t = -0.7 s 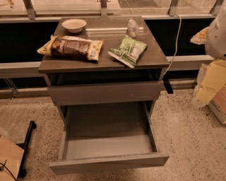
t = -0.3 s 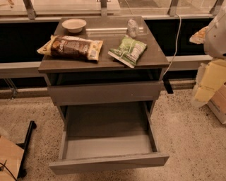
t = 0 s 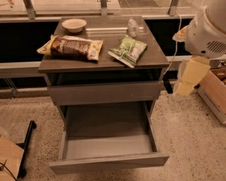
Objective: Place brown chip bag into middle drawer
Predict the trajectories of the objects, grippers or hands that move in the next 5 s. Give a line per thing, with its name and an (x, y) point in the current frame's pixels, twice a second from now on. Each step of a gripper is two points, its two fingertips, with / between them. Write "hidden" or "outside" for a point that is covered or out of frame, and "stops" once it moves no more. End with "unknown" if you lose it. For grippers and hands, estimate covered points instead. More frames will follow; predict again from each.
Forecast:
robot gripper: (178, 98)/(174, 38) (151, 90)/(148, 36) (123, 77)/(120, 28) (121, 76)/(120, 29) (112, 75)/(113, 29) (103, 73)/(104, 31) (94, 71)/(95, 33) (91, 69)/(92, 34) (89, 68)/(89, 36) (90, 65)/(89, 40) (90, 60)/(89, 42)

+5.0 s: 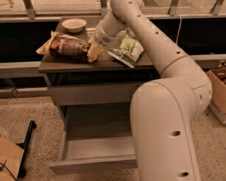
brown chip bag: (69, 47) (71, 55) (72, 62) (77, 79) (84, 99) (87, 105) (89, 111) (93, 117) (97, 122) (102, 127) (106, 131)
robot gripper: (90, 60)/(89, 42) (91, 58)/(90, 44) (93, 55)/(90, 46) (98, 69)/(96, 60) (105, 88)/(103, 78) (107, 95)/(106, 86) (110, 103)/(108, 94) (113, 110)/(111, 102) (117, 118)/(116, 110) (121, 125)/(120, 118) (124, 129)/(123, 123)

